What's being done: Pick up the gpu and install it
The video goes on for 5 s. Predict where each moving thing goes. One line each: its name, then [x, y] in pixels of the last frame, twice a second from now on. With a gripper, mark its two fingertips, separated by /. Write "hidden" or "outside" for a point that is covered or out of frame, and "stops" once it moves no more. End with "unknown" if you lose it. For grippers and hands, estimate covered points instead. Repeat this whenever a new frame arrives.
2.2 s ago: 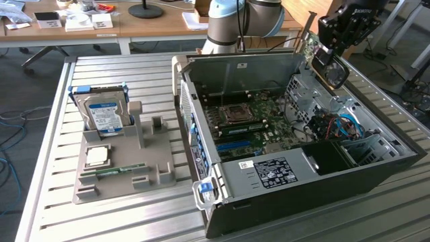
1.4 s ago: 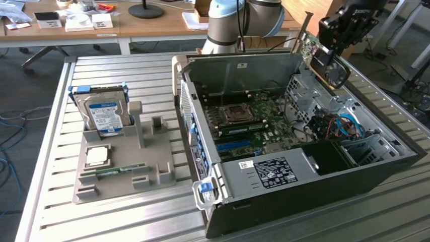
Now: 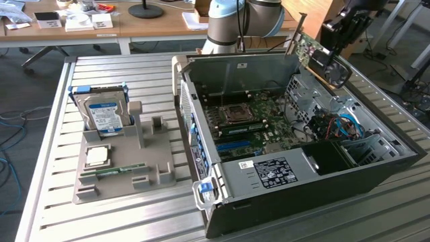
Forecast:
green graphics card with black fan: [321, 59] [320, 59] [319, 59] [318, 59] [317, 59] [316, 59] [315, 60] [314, 60] stops

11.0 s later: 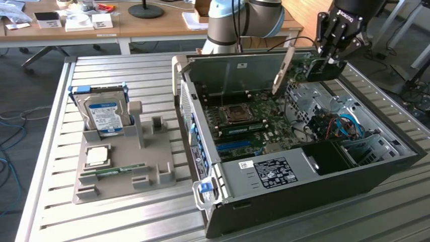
green graphics card with black fan: [309, 70] [305, 73] [301, 76] [297, 79] [294, 81] [291, 82] [290, 83] [289, 84] [288, 86] [287, 88] [286, 89]
gripper: [320, 65]/[324, 69] [317, 68]/[321, 72] [314, 71]/[318, 76] [309, 74]/[313, 79] [303, 76]/[307, 81] [300, 78]/[304, 83] [300, 78]/[304, 83] [300, 78]/[304, 83] [299, 80]/[303, 85] [298, 82]/[302, 87] [298, 84]/[301, 89]

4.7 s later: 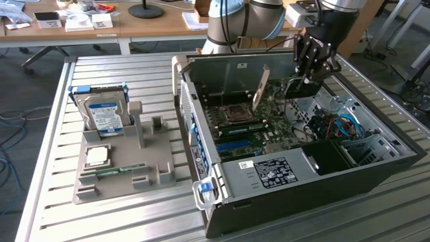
green graphics card with black fan: [286, 89] [285, 89] [282, 90] [279, 92] [278, 93] [275, 95] [271, 96] [270, 97] stops
gripper: [298, 83]/[301, 88] [298, 84]/[301, 89] [295, 84]/[298, 89] [291, 86]/[294, 91] [290, 88]/[293, 93] [287, 89]/[290, 94] [282, 92]/[285, 96] [281, 92]/[284, 97] [281, 92]/[284, 97] stops

